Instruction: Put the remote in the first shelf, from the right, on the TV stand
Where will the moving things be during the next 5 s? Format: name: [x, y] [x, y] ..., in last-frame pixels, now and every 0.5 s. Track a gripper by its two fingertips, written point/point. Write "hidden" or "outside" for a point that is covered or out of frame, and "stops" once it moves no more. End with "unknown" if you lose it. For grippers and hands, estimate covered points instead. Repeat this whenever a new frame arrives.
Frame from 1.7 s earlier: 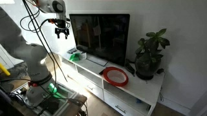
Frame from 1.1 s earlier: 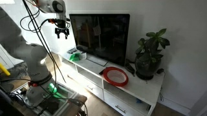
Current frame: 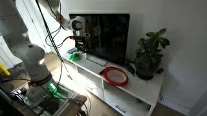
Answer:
black remote control: [103, 71] [103, 71] [103, 71] [103, 71] [103, 71] [103, 71] [103, 71] [103, 71] [103, 71] [103, 69] [104, 67]
gripper: [85, 53]/[79, 52] [85, 54]/[79, 53] [90, 65]/[84, 63] [96, 68]/[90, 67] [97, 69]/[91, 68] [101, 73]/[96, 71] [102, 73]/[97, 71] [104, 74]/[99, 71] [103, 74]/[101, 73] [103, 73]/[101, 72] [102, 68]/[99, 67]

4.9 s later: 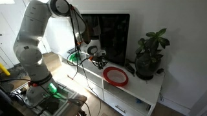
black remote control: [103, 65] [105, 70] [107, 74] [108, 78] [108, 81] [108, 91] [113, 102] [115, 102] [115, 103] [113, 104] [113, 104]
gripper: [102, 69]/[100, 68] [102, 69]/[100, 68] [104, 74]/[102, 72] [104, 85]/[103, 82] [104, 84]/[103, 81] [102, 93]/[103, 89] [107, 104]/[108, 100] [110, 104]/[110, 100] [111, 105]/[111, 100] [109, 106]/[109, 102] [110, 103]/[111, 99]

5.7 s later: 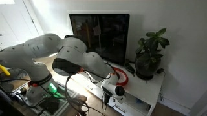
black remote control: [114, 97] [116, 97] [116, 98] [116, 97] [116, 97] [117, 95] [117, 94] [118, 94] [119, 95] [120, 95] [120, 96]

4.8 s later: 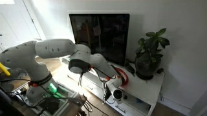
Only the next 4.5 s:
red-rimmed plastic bowl: [116, 76] [116, 76] [116, 76] [115, 78] [116, 80] [110, 91] [103, 103] [98, 108] [96, 105] [95, 104]
gripper: [115, 96]/[117, 92] [116, 98]/[118, 92] [116, 100]/[118, 92] [120, 104]/[120, 95] [120, 106]/[120, 97] [115, 109]/[115, 99] [116, 106]/[115, 96] [115, 99]/[114, 89] [113, 97]/[112, 87] [111, 96]/[111, 86]

